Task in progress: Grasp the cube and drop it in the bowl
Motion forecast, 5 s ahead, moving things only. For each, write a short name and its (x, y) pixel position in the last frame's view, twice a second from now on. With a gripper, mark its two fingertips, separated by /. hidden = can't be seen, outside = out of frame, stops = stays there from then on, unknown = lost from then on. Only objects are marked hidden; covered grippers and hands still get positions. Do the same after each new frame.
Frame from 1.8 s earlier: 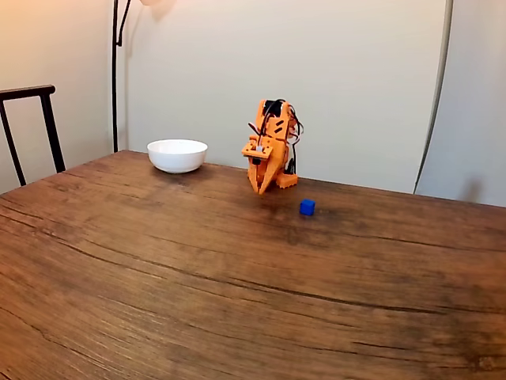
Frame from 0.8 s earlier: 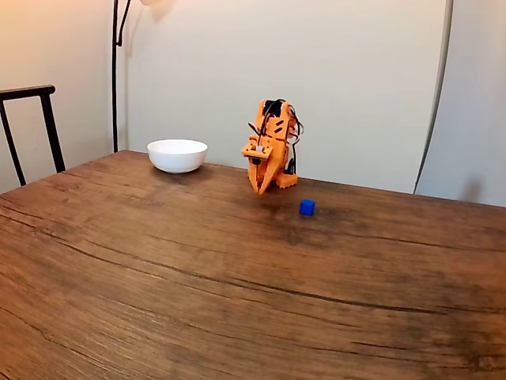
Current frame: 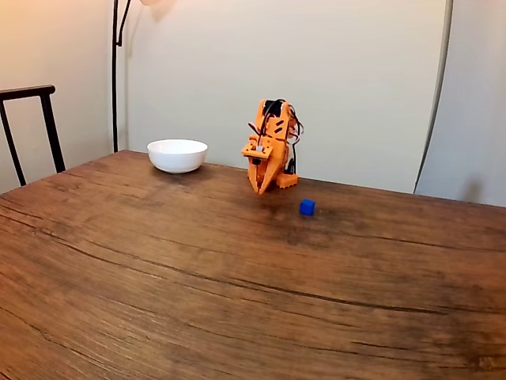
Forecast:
gripper: (259, 190)/(259, 190) (259, 190)/(259, 190) (259, 190)/(259, 190) (259, 190)/(259, 190) (259, 190)/(259, 190) (273, 186)/(272, 186) (296, 169)/(295, 169) (301, 156)/(300, 156) (300, 156)/(299, 156) (303, 154)/(303, 154) (315, 161)/(313, 162)

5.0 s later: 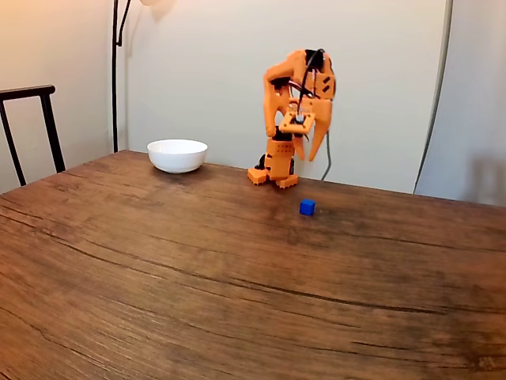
blue cube: (307, 207) (307, 207) (307, 207) (307, 207) (308, 208) (312, 209) (316, 209) (319, 210) (319, 209) (311, 207) (311, 207)
gripper: (315, 161)/(313, 162) (327, 183)/(327, 188) (328, 195)/(326, 202) (328, 202)/(326, 210) (328, 211)/(332, 219) (326, 215)/(329, 221) (326, 217)/(327, 221) (329, 221)/(330, 225) (327, 218)/(328, 224) (323, 213)/(325, 222) (323, 212)/(324, 217)

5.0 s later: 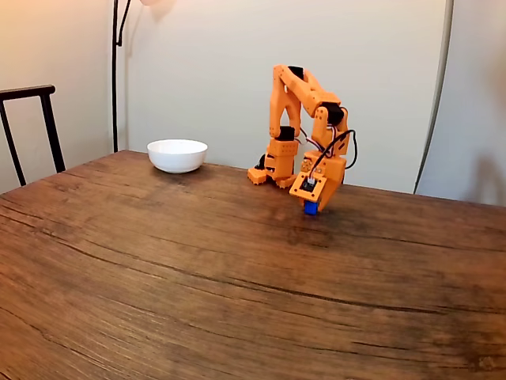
blue cube: (311, 207) (311, 207) (312, 207) (314, 208) (315, 201) (300, 180) (255, 147) (211, 120) (194, 110) (189, 122) (179, 143)
gripper: (323, 212)/(324, 217) (324, 212)/(325, 219) (327, 214)/(328, 221) (326, 215)/(326, 218) (326, 215)/(327, 218) (318, 189)/(313, 191) (259, 161)/(248, 160) (202, 121)/(199, 121) (183, 104)/(187, 106) (176, 119)/(182, 122) (174, 138)/(187, 142)

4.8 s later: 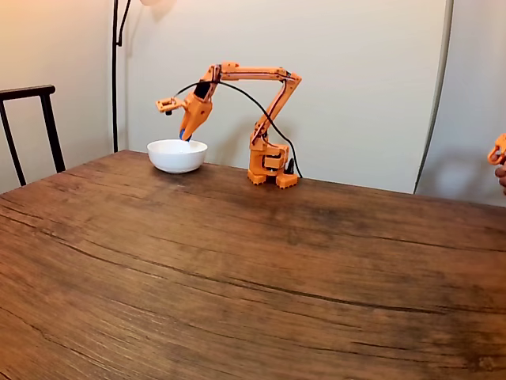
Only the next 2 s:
blue cube: (185, 135) (171, 154) hidden hidden hidden
gripper: (172, 131)/(178, 133) (174, 139)/(190, 144) (168, 106)/(177, 111) (206, 75)/(201, 79) (269, 91)/(255, 92)

